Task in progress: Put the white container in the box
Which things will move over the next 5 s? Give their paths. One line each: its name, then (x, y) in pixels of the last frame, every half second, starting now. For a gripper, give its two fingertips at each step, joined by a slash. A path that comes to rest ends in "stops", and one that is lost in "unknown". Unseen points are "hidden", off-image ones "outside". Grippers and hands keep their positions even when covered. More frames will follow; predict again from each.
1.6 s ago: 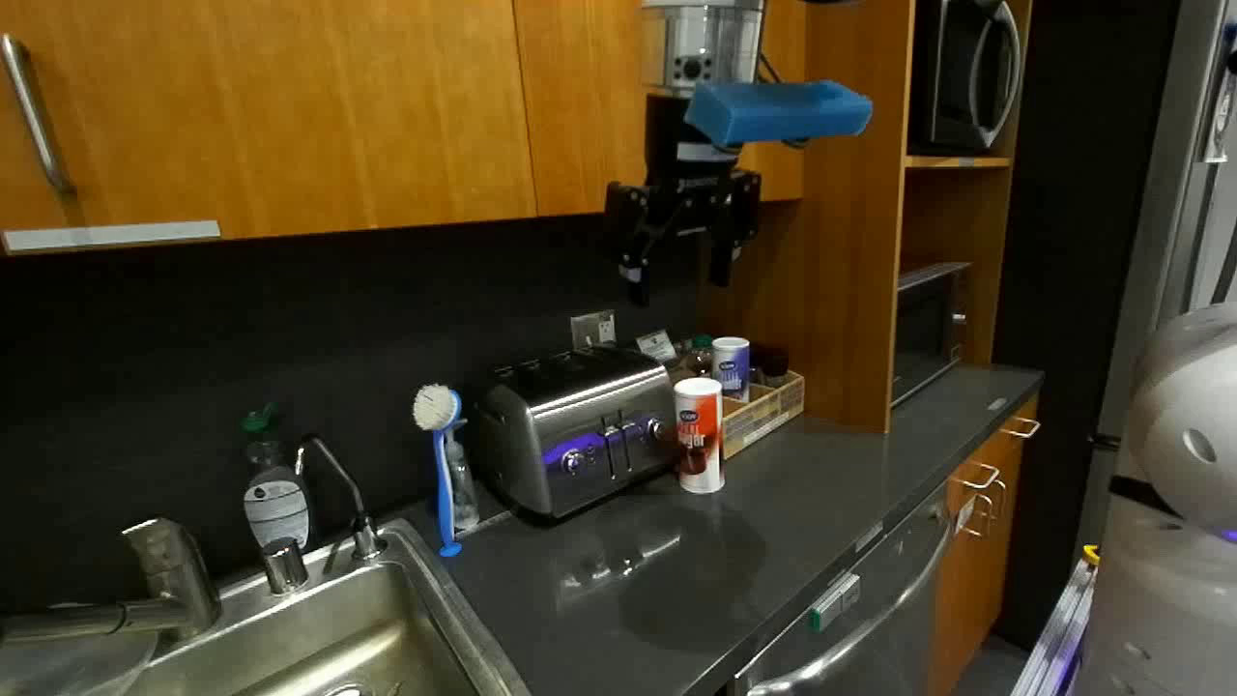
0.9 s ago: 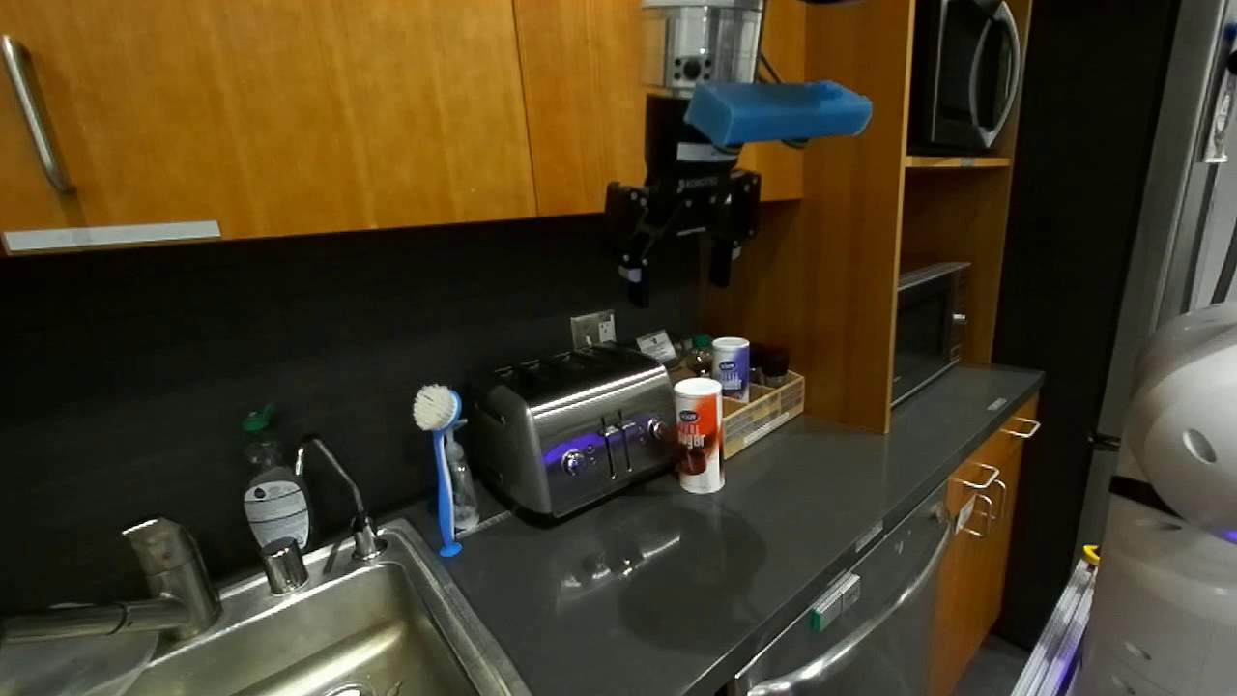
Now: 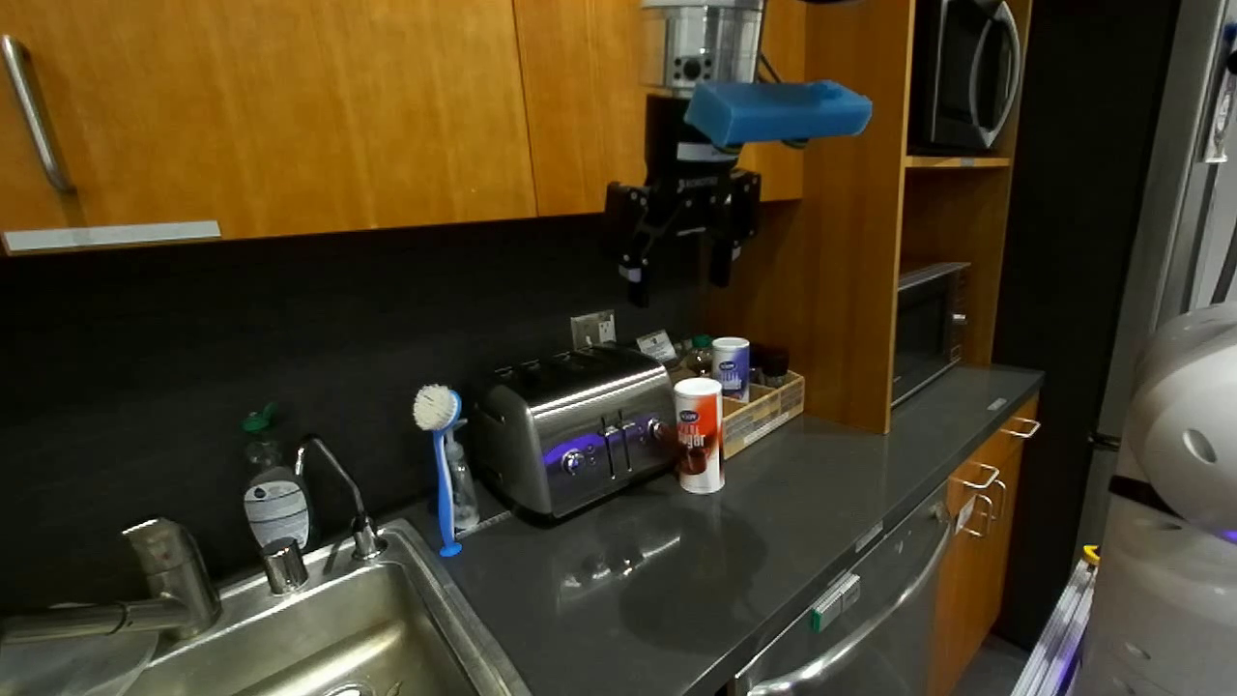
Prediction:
gripper: (713, 287)/(640, 306) (713, 287)/(640, 306) (713, 288)/(640, 307) (718, 323)/(649, 345) (734, 357)/(671, 380) (728, 364)/(674, 387) (719, 320)/(678, 343) (733, 335)/(702, 356) (736, 358)/(707, 380) (742, 373)/(713, 395) (747, 387)/(717, 410)

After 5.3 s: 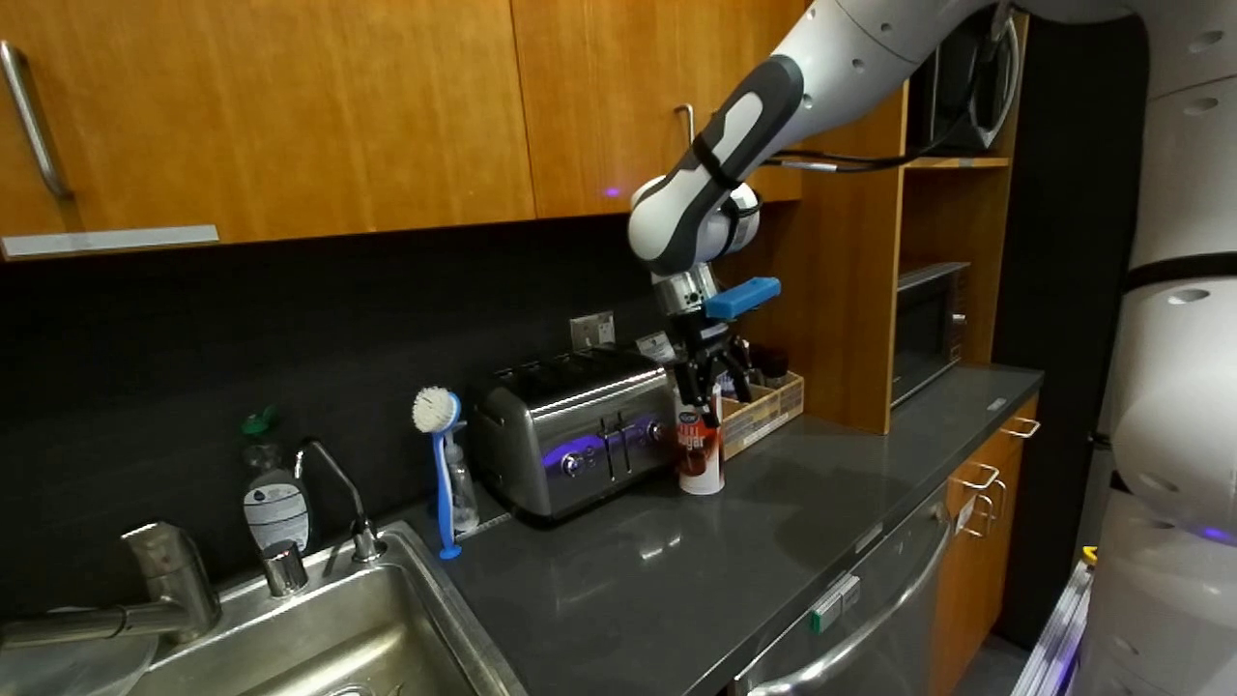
gripper: (746, 401)/(716, 424) (746, 402)/(714, 425) (713, 389)/(677, 407) (701, 376)/(666, 395) (718, 378)/(684, 401) (717, 375)/(683, 399) (714, 377)/(681, 402) (717, 374)/(686, 402) (710, 381)/(678, 407) (707, 367)/(678, 396) (706, 368)/(678, 398)

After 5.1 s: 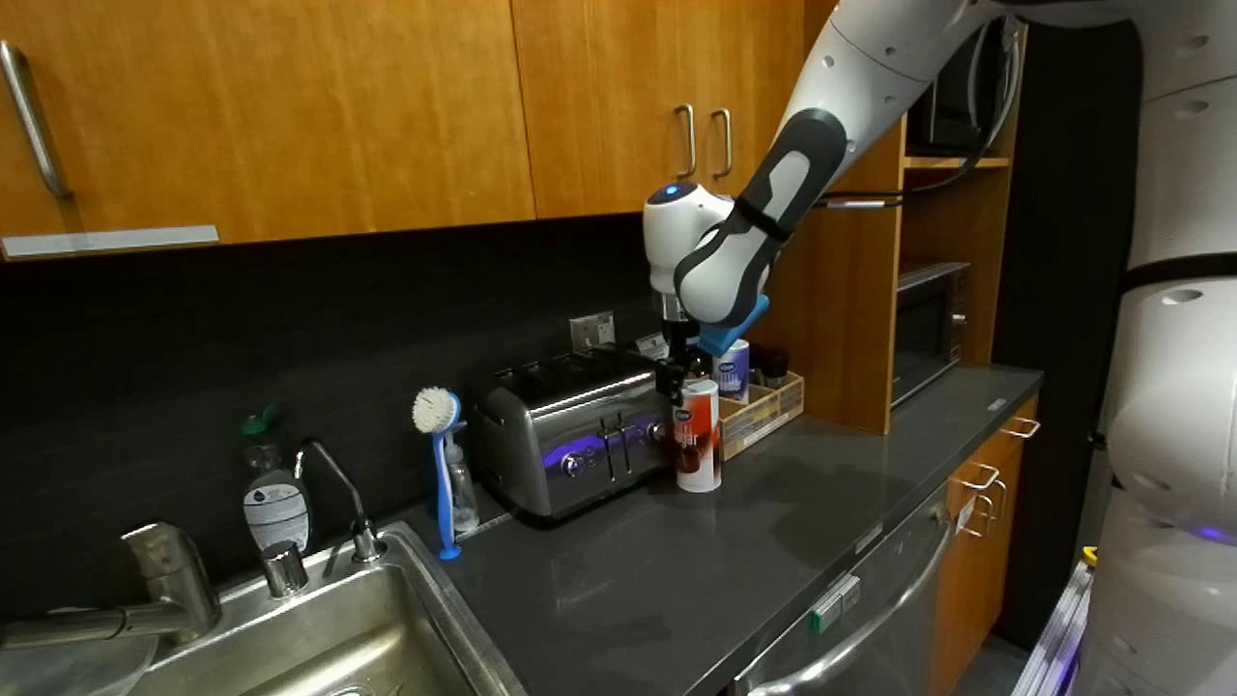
gripper: (707, 371)/(679, 401) (712, 382)/(685, 412) (711, 382)/(685, 411) (708, 384)/(679, 409) (696, 387)/(663, 405) (702, 385)/(668, 401) (704, 376)/(669, 392) (700, 359)/(664, 376) (709, 368)/(670, 386) (736, 380)/(696, 398) (756, 394)/(715, 411)

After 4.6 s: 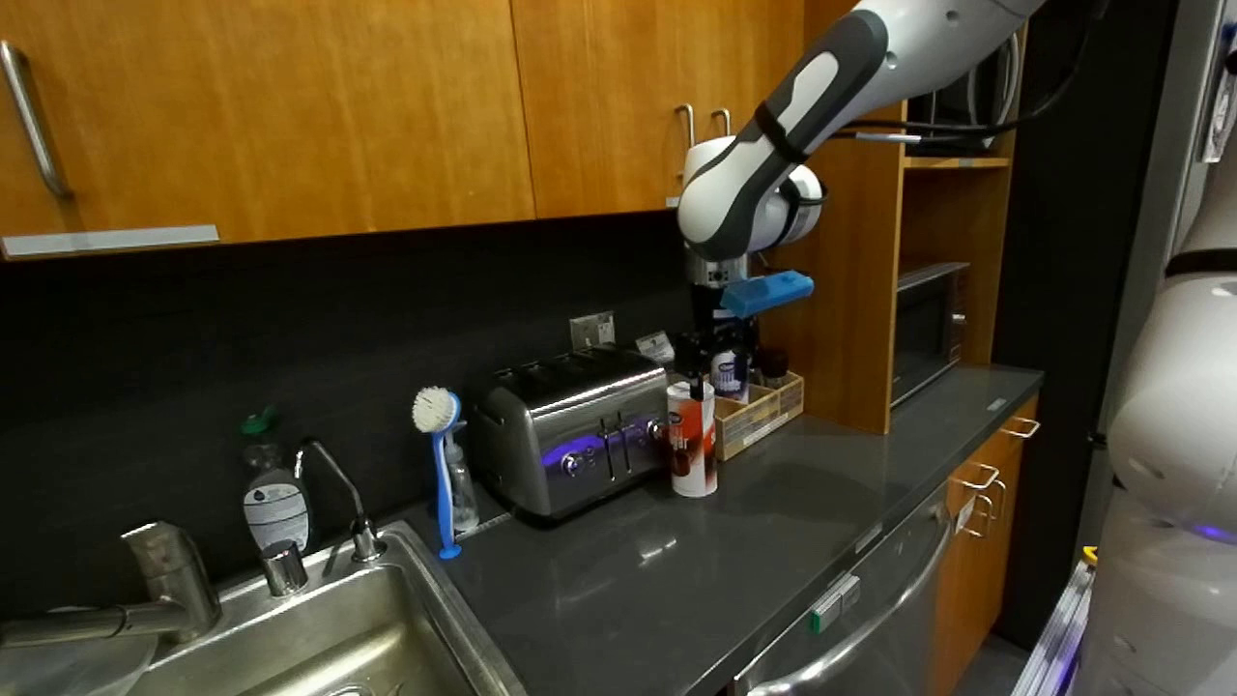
white and red sugar canister: (692, 439) (692, 439) (692, 439) (692, 439) (691, 436) (693, 434) (696, 432) (698, 428) (692, 424) (687, 420) (685, 405)
gripper: (740, 380)/(699, 397) (760, 401)/(719, 419) (743, 424)/(699, 435) (716, 413)/(671, 420) (713, 409)/(670, 419) (700, 399)/(658, 409) (699, 399)/(656, 409) (704, 398)/(664, 410) (708, 395)/(675, 408) (705, 400)/(670, 407) (692, 377)/(655, 379)

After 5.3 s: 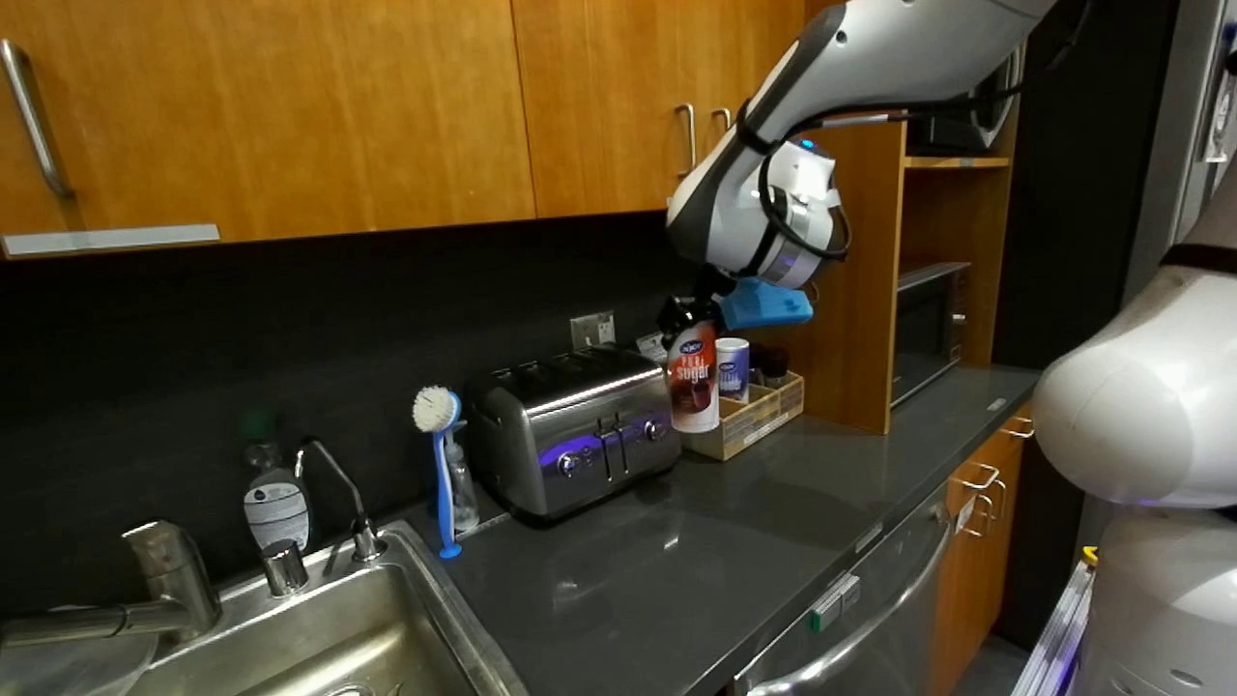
white and red sugar canister: (692, 373) (719, 359) (716, 353) (714, 348) (712, 343) (713, 341) (716, 344) (712, 344) (706, 342) (707, 339) (694, 325)
gripper: (704, 343)/(666, 347) (733, 329)/(695, 339) (727, 319)/(689, 329) (723, 311)/(686, 321) (729, 306)/(692, 316) (721, 311)/(685, 321) (728, 310)/(693, 321) (720, 312)/(686, 323) (715, 312)/(681, 323) (718, 310)/(683, 321) (706, 294)/(671, 303)

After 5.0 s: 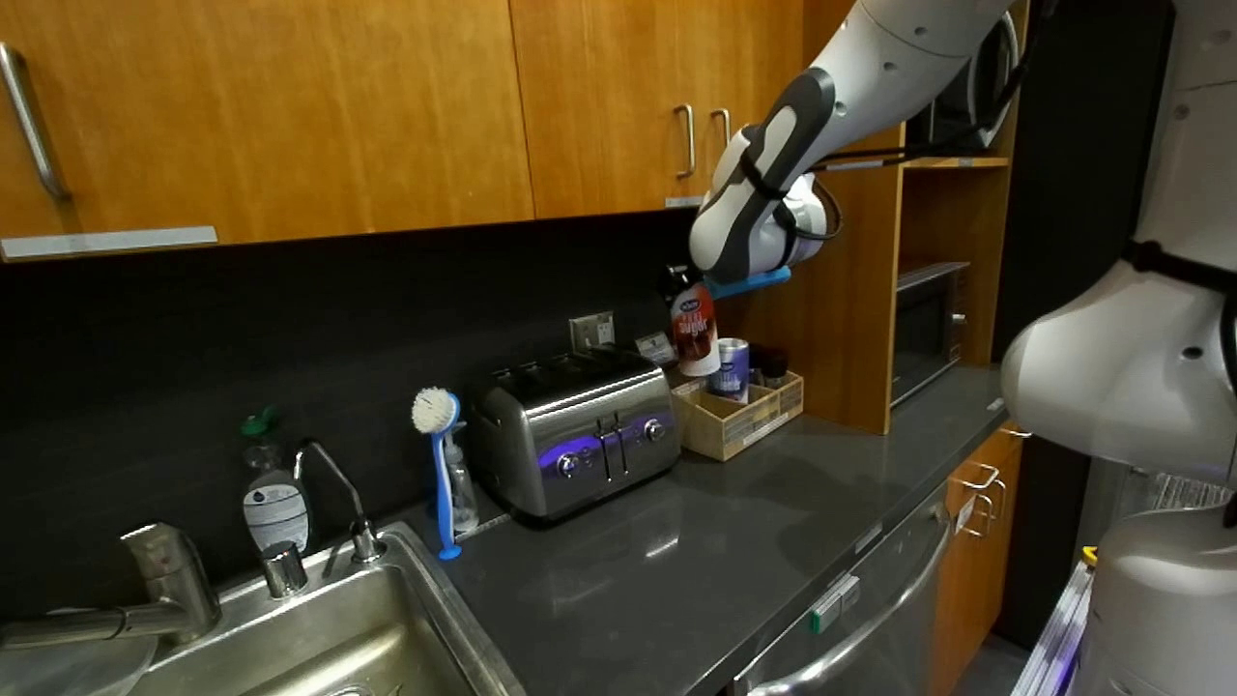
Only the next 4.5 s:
white and red sugar canister: (694, 325) (706, 332) (717, 346) (711, 359) (713, 361) (710, 362) (702, 374) (698, 382) (699, 387) (699, 392)
gripper: (706, 294)/(671, 303) (719, 299)/(683, 307) (730, 314)/(693, 322) (718, 334)/(681, 342) (730, 327)/(693, 335) (717, 330)/(681, 339) (703, 348)/(669, 357) (705, 342)/(670, 347) (719, 333)/(679, 337) (721, 331)/(680, 334)

